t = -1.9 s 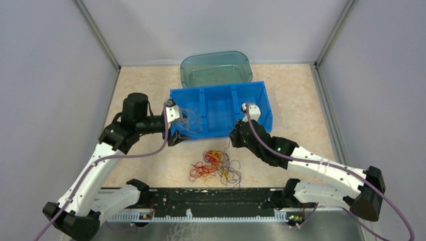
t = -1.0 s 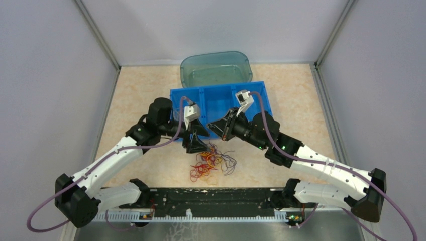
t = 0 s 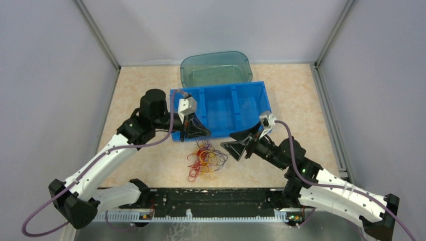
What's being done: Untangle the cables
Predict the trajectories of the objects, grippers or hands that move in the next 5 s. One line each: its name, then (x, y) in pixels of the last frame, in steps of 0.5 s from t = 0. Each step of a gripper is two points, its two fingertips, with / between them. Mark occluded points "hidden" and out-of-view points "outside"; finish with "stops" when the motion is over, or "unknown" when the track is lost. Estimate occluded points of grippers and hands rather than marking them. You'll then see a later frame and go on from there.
purple cable: (212, 154) (214, 156) (211, 146) (206, 135) (199, 115) (179, 91) (162, 81) (163, 85) (174, 84) (175, 83) (182, 89)
yellow cable: (208, 160) (208, 160) (208, 162) (209, 165) (213, 168) stops
robot's left gripper: (211, 134)/(211, 134) (211, 131)/(211, 131) (210, 121)/(210, 121) (203, 93)/(203, 93) (187, 62)/(187, 62) (151, 21)/(151, 21) outside (127, 10)/(127, 10) (139, 14)/(139, 14) (137, 14)/(137, 14) (146, 25)/(146, 25)
robot's right gripper: (221, 142)/(229, 133) (204, 143)/(210, 131) (197, 140)/(201, 132) (201, 146)/(206, 140) (201, 155)/(206, 149) (204, 159)/(212, 151) (208, 161)/(216, 153) (202, 145)/(212, 135) (204, 143)/(208, 138) (204, 143)/(214, 135) (203, 132)/(203, 132)

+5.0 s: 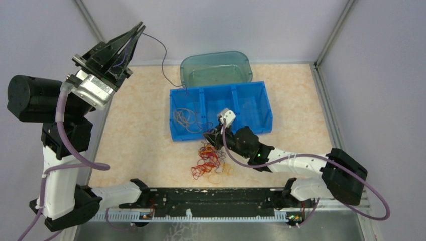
purple cable: (180, 87) (210, 134) (216, 148) (215, 147) (214, 147) (214, 148) (213, 146) (210, 143) (209, 126) (190, 102) (216, 74)
purple cable: (214, 154) (217, 154) (216, 158) (214, 158) (214, 158) (214, 158) (214, 157) (210, 161) (209, 162) (206, 159) (208, 157)
robot's left gripper: (144, 23)/(144, 23) (197, 104)/(198, 107) (204, 124)/(204, 130) (205, 131)/(204, 140) (207, 134)/(207, 139) (207, 134)/(207, 135) (206, 132)/(206, 132) (207, 128)/(207, 128) (197, 98)/(197, 98) (178, 60)/(178, 60) (206, 51)/(206, 51)
robot's right gripper: (203, 132)/(203, 132) (210, 119)/(210, 119) (206, 126)/(206, 126) (202, 126)/(202, 125) (201, 125)/(201, 125) (199, 127)/(201, 122) (202, 135)/(205, 127) (191, 138)/(193, 133) (198, 146)/(201, 142) (209, 141)/(219, 135) (240, 107)/(256, 106)

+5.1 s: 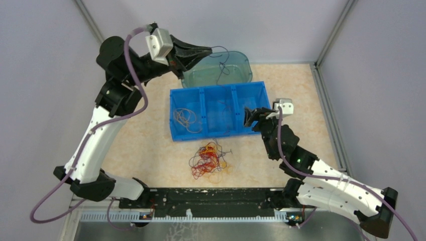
purple cable: (222, 69) (238, 60) (250, 63) (259, 73) (250, 98) (248, 106) (248, 105) (249, 108) stops
robot's left gripper: (211, 49)/(211, 49) (233, 33)/(233, 33) (246, 34)/(246, 34) (255, 52)/(255, 52) (248, 74)/(248, 74) (244, 86)/(245, 88) (238, 79)/(244, 97) (183, 71)/(195, 86) (180, 95)/(191, 109) (180, 93)/(191, 107) (180, 90)/(191, 105)
robot's right gripper: (246, 106)/(262, 107) (271, 106)/(286, 111) (279, 109)/(293, 115) (277, 110)/(291, 116) (276, 111)/(290, 117) (276, 111)/(290, 117) (271, 111)/(285, 116) (232, 109)/(245, 106) (226, 97)/(234, 92) (229, 104)/(236, 98) (231, 104)/(235, 101)

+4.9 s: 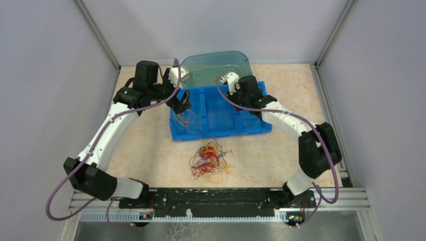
robot's left gripper: (180, 90)/(191, 105) (180, 90)/(191, 105) (179, 87)/(191, 102) (177, 86)/(189, 101) (176, 85)/(189, 101) (177, 85)/(189, 101) (177, 87)/(189, 102) (176, 101)/(187, 114) (168, 112)/(179, 124) (165, 108)/(177, 121) (165, 106)/(177, 118)
robot's right gripper: (231, 104)/(235, 101) (233, 103)/(234, 102) (244, 98)/(248, 97) (228, 104)/(238, 99) (232, 105)/(240, 102) (233, 104)/(239, 101) (238, 101)/(241, 100) (242, 95)/(242, 95) (243, 95)/(246, 95) (248, 101)/(248, 101) (243, 111)/(244, 111)

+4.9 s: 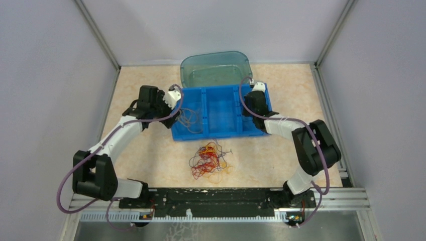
robot's left gripper: (164, 108)/(176, 120) (166, 94)/(179, 107) (168, 93)/(181, 107) (168, 97)/(181, 111) (168, 111)/(179, 124) (167, 111)/(179, 124) (171, 100)/(182, 115) (171, 109)/(181, 124) (176, 134)/(182, 148) (189, 151)/(192, 166) (192, 157)/(193, 164)
robot's right gripper: (245, 107)/(245, 107) (246, 108)/(250, 108) (231, 102)/(243, 99) (232, 104)/(236, 102) (236, 100)/(236, 100) (249, 103)/(249, 103) (242, 110)/(251, 109) (230, 97)/(246, 93) (209, 155)/(218, 147) (221, 145)/(231, 139) (230, 140)/(241, 135)

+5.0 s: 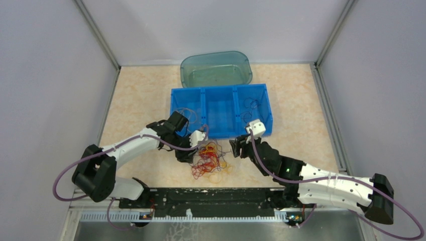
purple cable: (208, 157) (206, 152) (207, 141) (207, 132) (205, 118) (208, 103) (217, 100) (229, 113) (248, 105) (250, 113) (250, 113)
robot's left gripper: (192, 157)/(193, 163) (192, 152)/(192, 152) (193, 130)/(193, 130) (193, 114)/(193, 114) (189, 90)/(189, 90) (195, 82)/(195, 82) (210, 83)/(210, 83) (206, 78)/(211, 96) (197, 87)/(205, 108) (189, 91)/(198, 113) (175, 91)/(186, 110)
robot's right gripper: (230, 140)/(241, 135) (228, 140)/(239, 134) (207, 142)/(220, 129) (194, 136)/(205, 123) (196, 137)/(203, 130) (213, 120)/(227, 111) (210, 108)/(223, 98) (223, 91)/(223, 91) (255, 81)/(256, 81) (256, 91)/(258, 91) (251, 86)/(264, 84)

